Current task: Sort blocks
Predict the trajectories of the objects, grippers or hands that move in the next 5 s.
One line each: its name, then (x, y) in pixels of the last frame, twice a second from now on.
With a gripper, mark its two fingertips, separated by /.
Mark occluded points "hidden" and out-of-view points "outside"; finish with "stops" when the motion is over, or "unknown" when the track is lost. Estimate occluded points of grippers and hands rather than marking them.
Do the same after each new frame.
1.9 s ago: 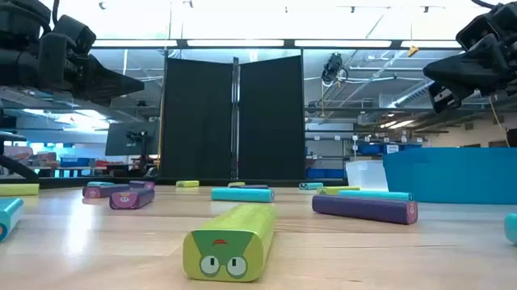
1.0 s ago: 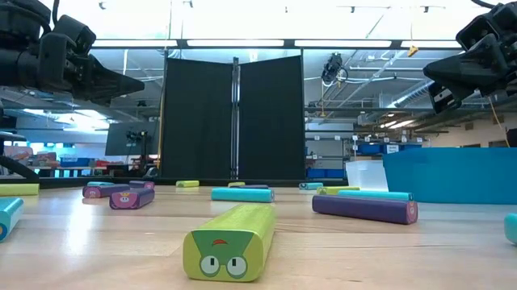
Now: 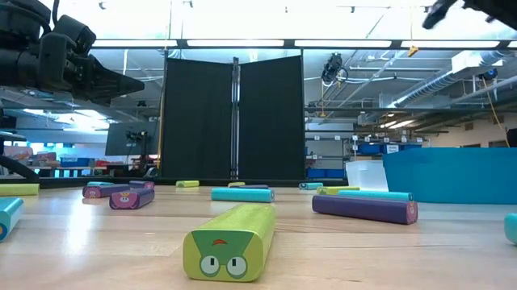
teal block: (242, 195) (242, 195) (242, 195) (242, 195) (242, 195) (242, 195) (256, 182) (325, 123) (394, 105) (435, 131) hidden
robot's left gripper: (143, 88)/(143, 87) (145, 64)/(145, 63) (145, 61)/(145, 60) (145, 61)/(145, 60) (146, 62)/(145, 62) (146, 63)/(146, 62) (146, 63)/(146, 62) (146, 62)/(146, 61) (147, 68)/(146, 66) (148, 76)/(148, 75) (151, 89)/(151, 88)
robot's right gripper: outside outside (258, 58)/(258, 60) (256, 143)/(257, 144) (241, 175)/(248, 175) (239, 205)/(250, 199) (244, 201)/(249, 198) (273, 77)/(274, 80) (405, 122)/(407, 124) (434, 137)/(441, 138) (351, 108)/(357, 118)

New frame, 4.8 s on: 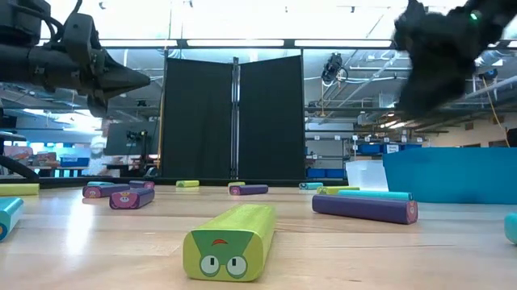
lime green block: (15, 189) (15, 189) (15, 189) (15, 189) (15, 189) (15, 189) (18, 189) (23, 189) (23, 189) (21, 190) (135, 112)
robot's left gripper: (150, 84)/(150, 83) (151, 89)/(151, 88) (151, 89)/(151, 88) (151, 92)/(151, 91) (141, 127)/(143, 121) (44, 157)/(37, 160) (14, 189)/(7, 196) (37, 179)/(34, 183) (21, 187)/(17, 195) (17, 198)/(14, 201) (94, 161)/(93, 161)
robot's right gripper: (389, 109)/(397, 121) (334, 135)/(334, 134) (345, 184)/(332, 176) (333, 186)/(322, 179) (291, 71)/(291, 78) (298, 51)/(298, 58) (299, 56)/(299, 63) (296, 52)/(297, 60) (296, 52)/(297, 60) (294, 48)/(295, 57) outside/(304, 12)

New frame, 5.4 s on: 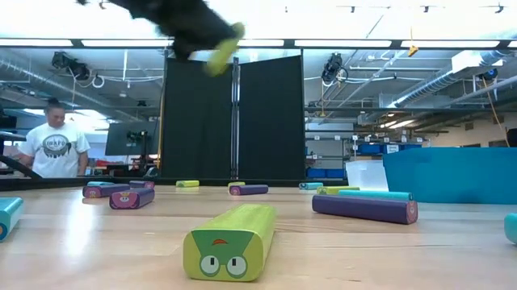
lime green block: (225, 49) (464, 24) hidden hidden hidden hidden hidden hidden hidden hidden hidden
purple block: (364, 209) (364, 209) (364, 209) (364, 209) (364, 209) (364, 209) (364, 209) (364, 209) (364, 209) (363, 208) (353, 182)
robot's left gripper: (246, 45)/(247, 35) outside outside outside outside outside outside (176, 10)/(176, 4) (176, 14)/(177, 8) (177, 15)/(177, 10) (177, 18)/(178, 13)
robot's right gripper: outside outside outside outside outside outside (307, 53)/(305, 73) (345, 113)/(342, 137) (338, 176)/(344, 185) (341, 224)/(347, 218) (346, 223)/(349, 221)

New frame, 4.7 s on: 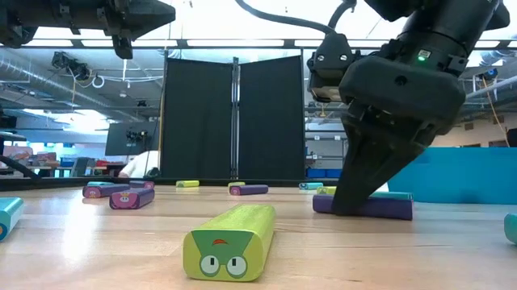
purple block: (363, 207) (347, 166) (330, 92) (355, 97) (372, 145) hidden hidden hidden hidden hidden hidden
robot's left gripper: (177, 16)/(177, 11) (177, 21)/(178, 16) (178, 25)/(178, 20) (178, 30)/(178, 26) (178, 31)/(178, 27) (179, 53)/(179, 51) (114, 119)/(99, 120) outside outside outside outside
robot's right gripper: (343, 222)/(348, 218) (337, 195)/(338, 194) (303, 75)/(308, 77) (354, 110)/(361, 109) (366, 117)/(379, 114) (326, 94)/(343, 97) (288, 40)/(294, 53) (280, 62)/(288, 71) (280, 60)/(288, 69) (275, 53)/(283, 63) (267, 32)/(275, 43)

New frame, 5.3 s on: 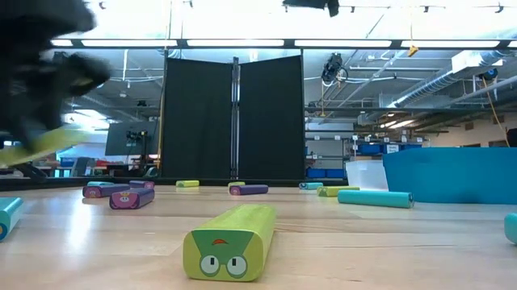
lime green block: (38, 147) (285, 72) hidden hidden hidden hidden hidden hidden hidden hidden hidden
robot's left gripper: (72, 147)/(51, 150) (315, 41)/(315, 36) outside outside outside outside outside (228, 39)/(228, 38) (199, 49)/(199, 48) (199, 52)/(199, 52) (199, 54)/(199, 54)
robot's right gripper: outside outside outside outside outside outside outside (317, 70)/(320, 81) (355, 163)/(359, 165) (365, 213)/(369, 204) (361, 203)/(362, 200)

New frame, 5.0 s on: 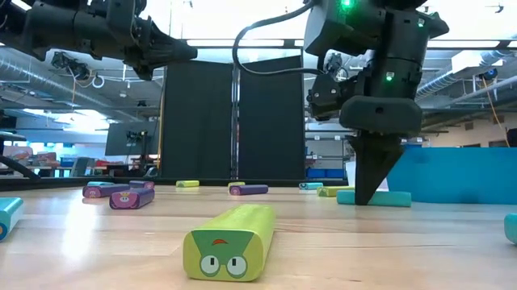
teal block: (374, 198) (364, 101) (435, 97) hidden hidden hidden hidden hidden hidden hidden hidden
purple block: (249, 189) (249, 189) (249, 189) (249, 189) (249, 189) (249, 189) (249, 189) (250, 189) (283, 151) (336, 126) (365, 130)
robot's left gripper: (199, 54)/(199, 54) (199, 55)/(199, 54) (198, 56)/(198, 56) (198, 62)/(198, 61) (222, 122)/(229, 120) (243, 171)/(256, 169) (241, 193)/(257, 192) (243, 203)/(251, 204) (277, 165)/(283, 163) (337, 132)/(343, 129) (360, 139)/(366, 134)
robot's right gripper: (361, 203)/(362, 200) (356, 102)/(358, 104) (424, 104)/(428, 102) (399, 86)/(413, 86) (356, 15)/(368, 26) outside/(350, 8) (335, 3)/(348, 11) (335, 3)/(347, 11) outside outside outside

